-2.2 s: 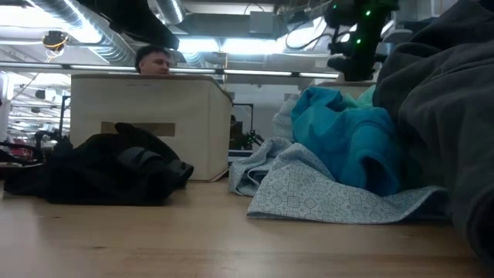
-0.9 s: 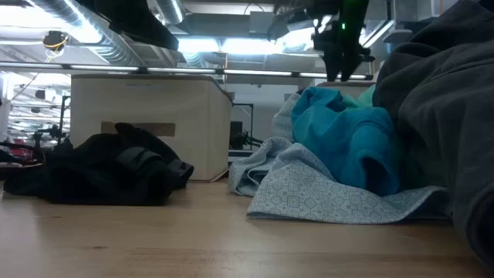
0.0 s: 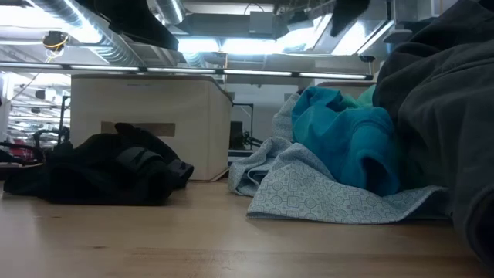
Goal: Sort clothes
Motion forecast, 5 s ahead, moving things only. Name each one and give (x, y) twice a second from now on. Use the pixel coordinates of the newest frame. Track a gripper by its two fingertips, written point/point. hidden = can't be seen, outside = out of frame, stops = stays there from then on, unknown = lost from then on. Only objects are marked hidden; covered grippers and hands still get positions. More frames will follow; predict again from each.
green and white garment: (374, 127) (374, 127) (377, 137) (376, 141) (363, 131) (338, 115) (297, 88) (244, 56) (242, 42) (226, 52) (210, 62)
turquoise garment: (349, 140) (349, 140) (349, 141) (348, 142) (331, 143) (292, 146) (270, 149) (259, 152) stops
light blue patterned garment: (324, 178) (324, 178) (326, 179) (326, 179) (313, 179) (282, 180) (263, 180) (251, 178) stops
dark gray sweatshirt: (448, 120) (448, 120) (449, 128) (449, 132) (445, 131) (436, 131) (430, 136) (427, 143) stops
black garment: (103, 169) (103, 169) (103, 169) (103, 169) (102, 169) (101, 169) (97, 169) (90, 169) stops
robot's left gripper: (178, 46)/(177, 44) (178, 46)/(177, 44) (178, 45)/(178, 42) (178, 45)/(178, 43) (178, 45)/(178, 43) (178, 45)/(178, 42) (180, 43)/(180, 39) (180, 35)/(180, 31) (157, 5)/outside (154, 3)/outside (153, 6)/(156, 0)
robot's right gripper: (335, 27)/(334, 39) (364, 91)/(361, 93) (372, 136)/(374, 138) (379, 149)/(379, 150) (362, 113)/(362, 113) (324, 44)/(324, 45) outside outside outside outside (195, 25)/(196, 25)

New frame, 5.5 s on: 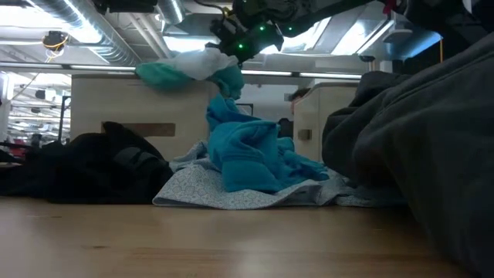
green and white garment: (194, 71) (190, 69) (185, 68) (182, 67) (167, 76) (164, 79) (164, 79) (163, 79) (161, 80) (161, 81) hidden
robot's left gripper: (153, 7)/(156, 2) (153, 8)/(155, 3) (153, 8)/(155, 3) (153, 8)/(155, 3) (153, 8)/(155, 3) (156, 12)/(158, 6) (167, 40)/(170, 35) (160, 72)/(168, 71) (192, 67)/(197, 60) (187, 122)/(194, 118) (179, 146)/(185, 144)
robot's right gripper: (199, 74)/(199, 74) (199, 57)/(207, 59) (231, 22)/(236, 29) (220, 66)/(227, 68) (194, 80)/(204, 80) (215, 23)/(223, 26) (289, 6)/(289, 13) (306, 33)/(305, 37) (307, 40)/(305, 44) stops

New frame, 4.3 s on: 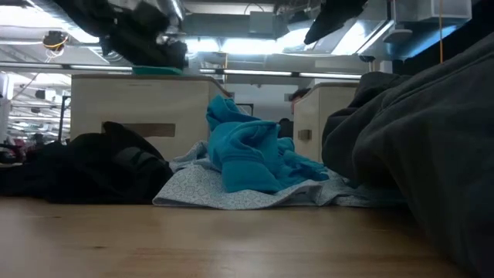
turquoise garment: (259, 152) (259, 152) (259, 152) (259, 152) (259, 152) (259, 152) (260, 153) (261, 154) (262, 140) (266, 104) (238, 42)
robot's left gripper: (197, 99)/(202, 92) (181, 149)/(188, 147) (183, 87)/(189, 82) (180, 28)/(178, 16) (172, 45)/(167, 31) (161, 76)/(157, 64) (163, 80)/(159, 69) (163, 81)/(159, 69) (164, 78)/(160, 66) (172, 41)/(168, 29) (170, 10)/(174, 2)
robot's right gripper: (307, 40)/(306, 44) (307, 40)/(306, 45) (307, 40)/(306, 45) (298, 38)/(295, 49) (267, 93)/(265, 95) (247, 121)/(249, 117) (245, 167)/(247, 157) (249, 167)/(249, 164) (252, 134)/(252, 134) (260, 62)/(261, 62) outside

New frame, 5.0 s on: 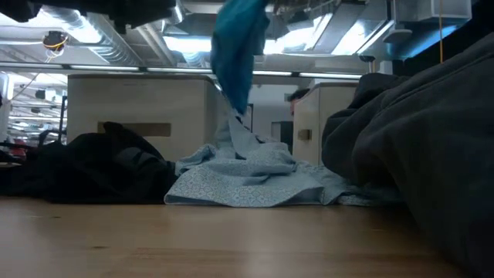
turquoise garment: (238, 42) (241, 19) (197, 53) hidden (198, 81) (204, 82) (215, 90) stops
robot's left gripper: (170, 10)/(174, 2) (170, 14)/(174, 8) (171, 20)/(174, 14) (171, 22)/(174, 17) stops
robot's right gripper: outside outside (211, 9)/(211, 9) (197, 75)/(198, 75) (197, 77)/(203, 78) (208, 22)/(221, 27) (216, 37)/(226, 40) (253, 89)/(257, 90) (253, 129)/(261, 129) (255, 152)/(264, 155) (257, 199)/(266, 195)

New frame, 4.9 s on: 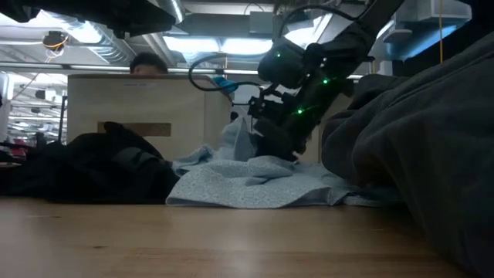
light blue patterned garment: (254, 175) (252, 174) (251, 173) (254, 166) (260, 127) (267, 89) (255, 65) (233, 46) (208, 48) (186, 66) (178, 79)
robot's left gripper: (171, 24)/(174, 20) (171, 24)/(174, 20) (171, 25)/(174, 20) (171, 25)/(174, 21) (171, 25)/(174, 21) (171, 25)/(174, 20) (170, 17)/(174, 12) (167, 15)/(171, 8) (167, 17)/(171, 11) (144, 15)/(148, 8) (138, 24)/(143, 19)
robot's right gripper: (256, 190)/(265, 187) (260, 204)/(266, 201) (262, 202)/(264, 200) (261, 157)/(262, 156) (266, 69)/(267, 70) outside outside outside outside (175, 31)/(176, 32) (170, 54)/(178, 59)

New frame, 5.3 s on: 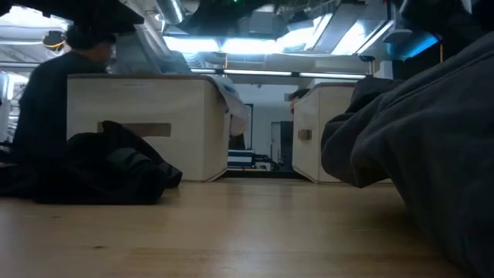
robot's left gripper: (138, 26)/(143, 20) (148, 18)/(151, 11) (167, 36)/(171, 31) (162, 50)/(170, 46) (148, 43)/(155, 34) (210, 73)/(216, 69) (184, 113)/(191, 113) (160, 148)/(165, 149) (166, 125)/(171, 125) (178, 64)/(183, 60) (178, 32)/(177, 18)
robot's right gripper: (187, 27)/(197, 34) outside (299, 20)/(303, 21) (328, 41)/(328, 50) (333, 60)/(328, 68) (334, 62)/(329, 70) (336, 69)/(330, 77) stops

